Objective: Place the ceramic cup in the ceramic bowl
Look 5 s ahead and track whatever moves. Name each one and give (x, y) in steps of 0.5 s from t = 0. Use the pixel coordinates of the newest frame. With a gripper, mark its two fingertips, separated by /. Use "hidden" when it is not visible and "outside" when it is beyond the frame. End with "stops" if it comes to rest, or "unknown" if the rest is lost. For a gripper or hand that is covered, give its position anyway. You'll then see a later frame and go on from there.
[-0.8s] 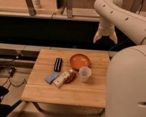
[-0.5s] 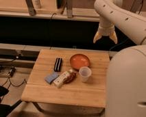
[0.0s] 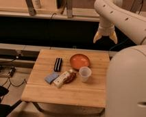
robot's right gripper: (95, 44)/(114, 44) (95, 44)/(114, 44) (95, 44)/(114, 44) (95, 44)/(113, 45) (89, 52)/(107, 53) (88, 58)/(105, 60) (88, 58)/(105, 60) (87, 66)/(103, 66) (87, 73)/(102, 74) (85, 77)/(95, 79) (88, 77)/(90, 77)

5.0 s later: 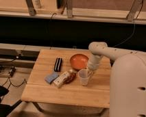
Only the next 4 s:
translucent plastic cup: (84, 77) (91, 68) (87, 64) (82, 59) (80, 58) stops
robot's right gripper: (88, 77)/(90, 77) (96, 69)/(97, 69) (92, 61)/(93, 61) (86, 59)/(86, 59) (83, 58)/(84, 58) (83, 58)/(84, 58) (83, 58)/(84, 58) (83, 58)/(84, 58) (81, 58)/(86, 59)

